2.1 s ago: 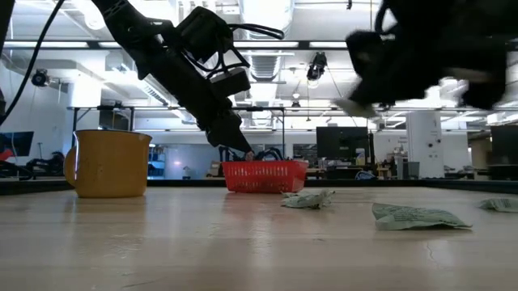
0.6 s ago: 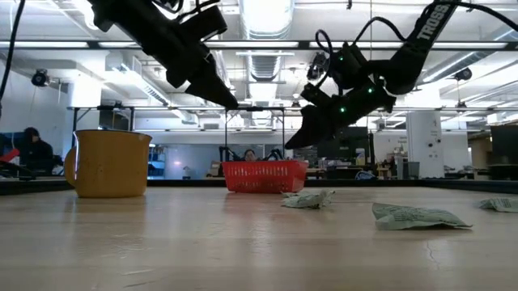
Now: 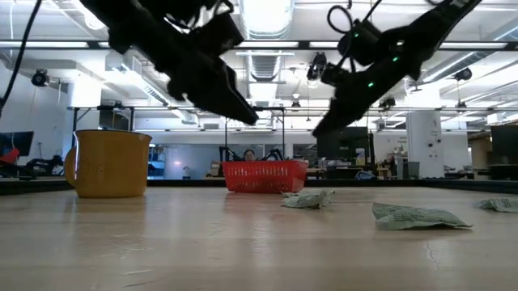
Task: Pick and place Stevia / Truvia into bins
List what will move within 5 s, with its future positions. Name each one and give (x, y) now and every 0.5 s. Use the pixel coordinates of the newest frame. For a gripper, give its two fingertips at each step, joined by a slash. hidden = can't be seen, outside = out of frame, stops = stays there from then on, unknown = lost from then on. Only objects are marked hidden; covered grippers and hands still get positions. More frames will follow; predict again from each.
green sweetener packet: (298, 196) (298, 196) (298, 196) (298, 196) (299, 196) (301, 194) (302, 177) (283, 130) (254, 151) (253, 159) hidden
robot's left gripper: (254, 119)/(252, 121) (289, 149)/(287, 157) (304, 169)/(301, 178) (299, 186)/(298, 196) (296, 193)/(296, 198) (296, 195)/(296, 197) (305, 175)/(305, 175) (286, 126)/(287, 127) (262, 143)/(262, 144) (257, 144)/(261, 152) (256, 132)/(258, 141)
robot's right gripper: (313, 135)/(313, 136) (374, 141)/(370, 142) (376, 120)/(373, 120) (387, 132)/(384, 133) (385, 129)/(382, 130) (385, 129)/(382, 130) (385, 129)/(382, 130) (385, 129)/(382, 130) (384, 129)/(382, 130) (394, 122)/(390, 125) (436, 115)/(428, 121)

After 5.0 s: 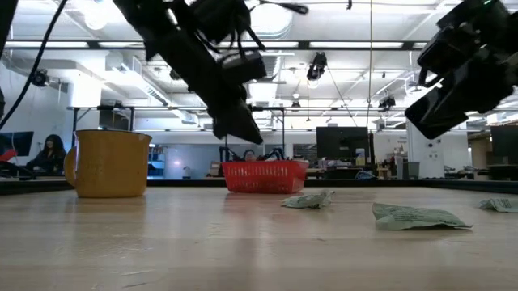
green sweetener packet: (501, 205) (501, 205) (498, 205) (494, 205) (493, 205) (492, 205) (463, 197) (366, 126) (313, 110) (284, 140) hidden
robot's left gripper: (256, 132)/(258, 141) (263, 107)/(263, 113) (260, 110)/(260, 116) (260, 110)/(260, 116) (260, 111)/(260, 116) (257, 115)/(256, 121) (256, 119)/(255, 126) (253, 122)/(252, 128) (248, 125)/(246, 132) stops
robot's right gripper: (436, 115)/(428, 121) (501, 146)/(490, 151) outside (488, 180)/(476, 182) (493, 191)/(482, 191) (495, 212)/(483, 211) (472, 204)/(471, 204) (363, 120)/(363, 120) (308, 108)/(308, 108) (280, 143)/(280, 143) (277, 146)/(279, 146)

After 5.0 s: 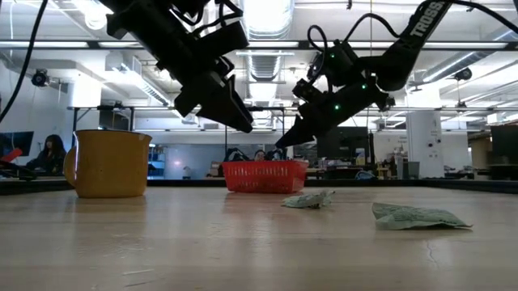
green sweetener packet: (306, 200) (306, 200) (306, 200) (306, 200) (312, 200) (321, 192) (306, 133) (272, 132) hidden hidden hidden
robot's left gripper: (249, 121)/(248, 129) (269, 119)/(266, 123) (294, 162)/(288, 167) (304, 174)/(297, 179) (308, 200)/(300, 208) (307, 201)/(306, 202) (300, 141)/(300, 142) (261, 127)/(261, 128) (253, 136)/(253, 136) (250, 131)/(254, 139) (254, 78)/(255, 85)
robot's right gripper: (277, 146)/(279, 146) (320, 129)/(316, 132) (381, 142)/(371, 145) (398, 156)/(389, 158) (394, 154)/(387, 156) (393, 155)/(388, 156) (394, 156)/(388, 157) (392, 155)/(387, 156) (391, 155)/(386, 156) (378, 141)/(373, 143) (386, 116)/(376, 118)

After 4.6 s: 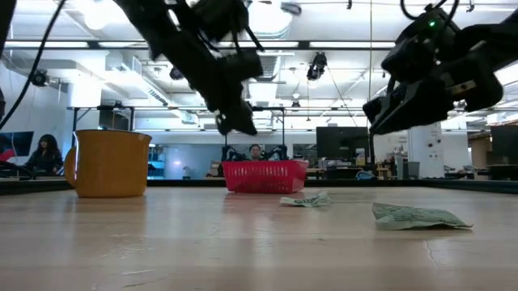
green sweetener packet: (307, 200) (307, 200) (307, 200) (307, 200) (309, 199) (300, 167) (285, 137) hidden hidden hidden hidden
robot's left gripper: (250, 124)/(254, 132) (252, 68)/(253, 74) (249, 60)/(249, 66) (242, 69)/(241, 75) (241, 64)/(240, 70) (241, 64)/(240, 70) (241, 64)/(240, 70) (241, 64)/(240, 70) (249, 66)/(248, 70) (276, 75)/(277, 78) (329, 95)/(330, 95)
robot's right gripper: (379, 131)/(372, 133) (384, 108)/(374, 111) (349, 122)/(339, 123) (316, 194)/(306, 193) (320, 202)/(314, 201) (309, 171)/(309, 171) (286, 134)/(286, 134) (286, 138)/(286, 138) (304, 129)/(302, 127) (392, 112)/(380, 117) (477, 120)/(453, 129)

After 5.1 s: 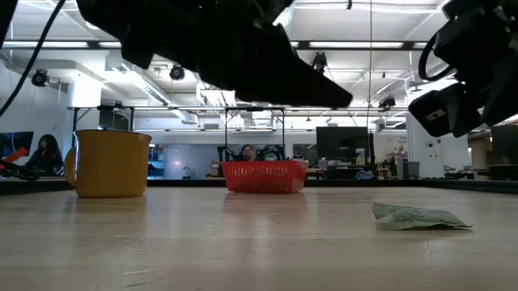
green sweetener packet: (418, 217) (418, 217) (418, 217) (420, 215) (417, 192) (355, 134) (283, 130) (261, 151) hidden hidden hidden
robot's left gripper: (338, 103)/(340, 102) (377, 143)/(377, 144) (386, 191)/(386, 201) (380, 216)/(379, 226) (387, 223)/(387, 226) (333, 147)/(333, 147) (266, 130)/(266, 130) (253, 146)/(253, 147) (248, 138)/(251, 146) (260, 95)/(262, 101) (261, 62)/(262, 66)
robot's right gripper: (483, 122)/(458, 132) (479, 129)/(455, 138) (481, 132)/(457, 141) (481, 131)/(456, 140) (481, 135)/(457, 143) (480, 136)/(456, 144) (477, 139)/(454, 147) (477, 143)/(453, 150) (493, 125)/(466, 135) outside outside

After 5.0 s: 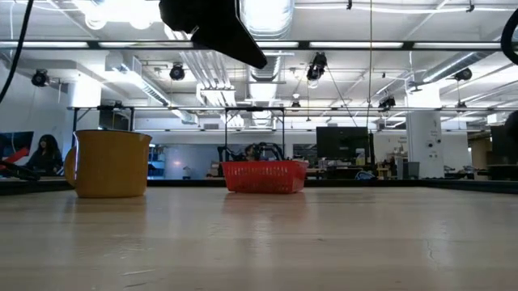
green sweetener packet: hidden hidden hidden hidden hidden (289, 106) (270, 135) hidden hidden hidden hidden
robot's left gripper: (261, 62)/(262, 66) (258, 65)/(259, 69) (253, 76)/(254, 80) (247, 70)/(245, 74) (231, 61)/(222, 65) (229, 64)/(219, 69) (227, 64)/(217, 69) (229, 62)/(219, 67) (293, 5)/(294, 9) outside outside
robot's right gripper: outside outside outside outside (321, 83)/(321, 82) (292, 112)/(292, 112) (273, 142)/(273, 142) (271, 136)/(273, 138) (293, 84)/(287, 91) (352, 35)/(342, 44) (384, 49)/(376, 58)

